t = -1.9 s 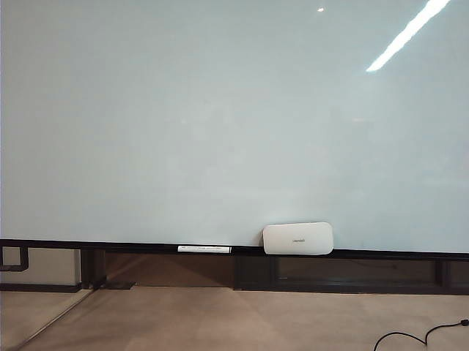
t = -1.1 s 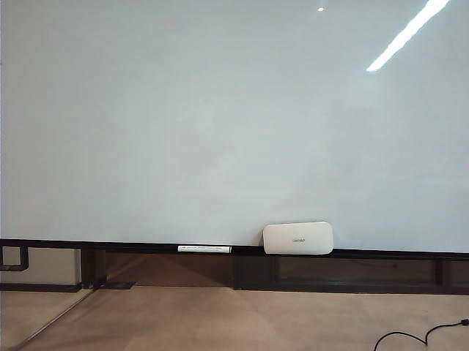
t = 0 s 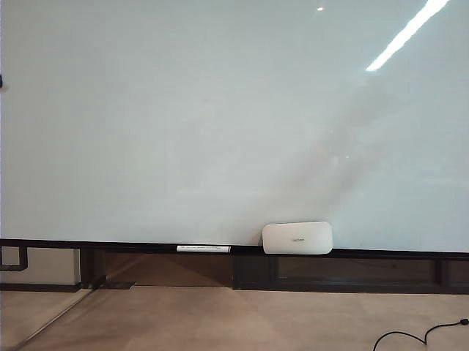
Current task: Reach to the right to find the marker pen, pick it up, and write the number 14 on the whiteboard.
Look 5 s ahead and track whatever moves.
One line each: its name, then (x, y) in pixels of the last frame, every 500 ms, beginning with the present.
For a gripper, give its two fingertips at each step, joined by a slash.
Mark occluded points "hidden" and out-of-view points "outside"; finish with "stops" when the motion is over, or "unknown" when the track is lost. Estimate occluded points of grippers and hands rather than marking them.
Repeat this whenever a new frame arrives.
robot's left gripper: outside (33, 79)/(33, 79) (77, 105)/(77, 105) (82, 112)/(82, 112) (81, 121)/(81, 121) (73, 135)/(73, 135) (72, 136)/(72, 136) (70, 141)/(70, 141) (66, 149)/(66, 149) stops

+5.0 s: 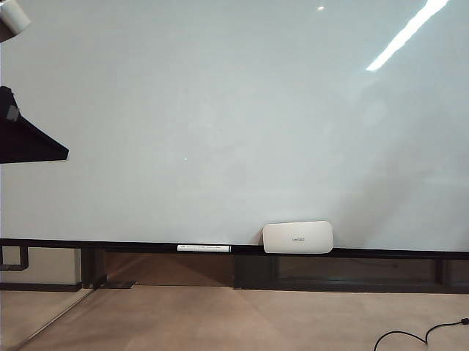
black-and-white marker pen: hidden hidden hidden hidden hidden hidden hidden hidden hidden (353, 61) (324, 41)
robot's left gripper: (65, 149)/(65, 149) (66, 148)/(66, 148) (66, 143)/(66, 143) (66, 143)/(66, 143) (66, 143)/(66, 143) (66, 143)/(66, 143) (79, 140)/(79, 140) (75, 102)/(75, 102) (26, 35)/(26, 35) (4, 39)/(4, 39) outside
robot's right gripper: outside outside outside outside outside outside outside outside outside (396, 71)/(402, 71) (317, 41)/(322, 42)

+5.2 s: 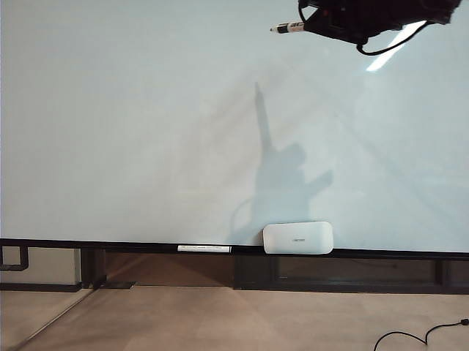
black-and-white marker pen: (300, 26) (287, 13) (275, 6) (272, 1) (275, 3) (276, 7) (276, 13) (275, 20) (273, 40) (271, 65) (273, 78)
robot's right gripper: (304, 30)/(309, 31) (289, 12)/(294, 13) outside outside (278, 1)/(283, 2) (279, 4)/(284, 5) (278, 13)/(283, 13) (276, 20)/(281, 20) (276, 42)/(281, 42) (275, 85)/(280, 85) (277, 92)/(282, 91)

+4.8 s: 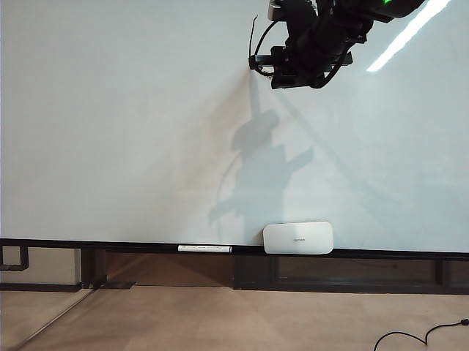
black-and-white marker pen: (272, 75) (275, 83) (285, 49) (291, 23) (291, 22) (297, 21) (298, 22) (297, 27) (296, 30) (295, 35) (295, 46)
robot's right gripper: (276, 88)/(281, 87) (278, 100)/(283, 100) (287, 71)/(292, 71) (293, 24)/(299, 24) (301, 31)/(307, 31) (303, 27)/(308, 27) (300, 30)/(306, 30) (299, 35)/(304, 35) (298, 36)/(303, 36) (299, 40)/(304, 40) (299, 56)/(304, 56)

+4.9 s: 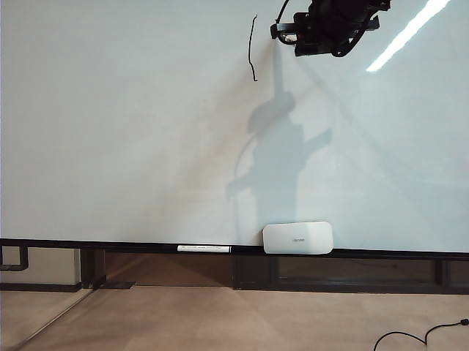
black-and-white marker pen: (295, 44) (296, 54) (298, 58) (300, 62) (313, 56) (320, 53) (322, 40) (324, 16) (326, 20) (322, 38) (319, 45)
robot's right gripper: (299, 54)/(304, 54) (299, 65)/(305, 65) (300, 67)/(305, 66) (306, 71)/(311, 71) (322, 63)/(328, 62) (325, 61)/(330, 61) (327, 48)/(332, 48) (328, 32)/(334, 32) (331, 33)/(337, 33) (323, 45)/(329, 45) (322, 48)/(327, 47)

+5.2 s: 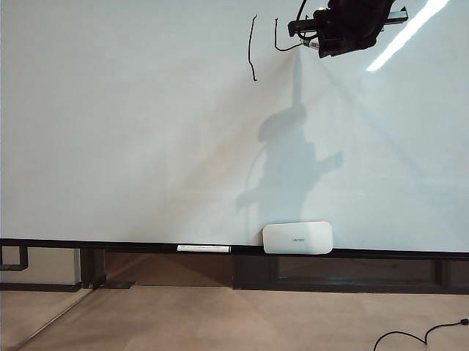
black-and-white marker pen: (319, 47) (322, 46) (324, 49) (322, 50) (317, 63) (318, 82) (322, 76) (332, 21) hidden hidden hidden
robot's right gripper: (321, 53)/(326, 53) (326, 54)/(331, 54) (324, 54)/(330, 54) (324, 54)/(329, 54) (319, 71)/(324, 71) (321, 91)/(326, 90) (322, 97)/(327, 97) (348, 14)/(354, 14) outside outside outside

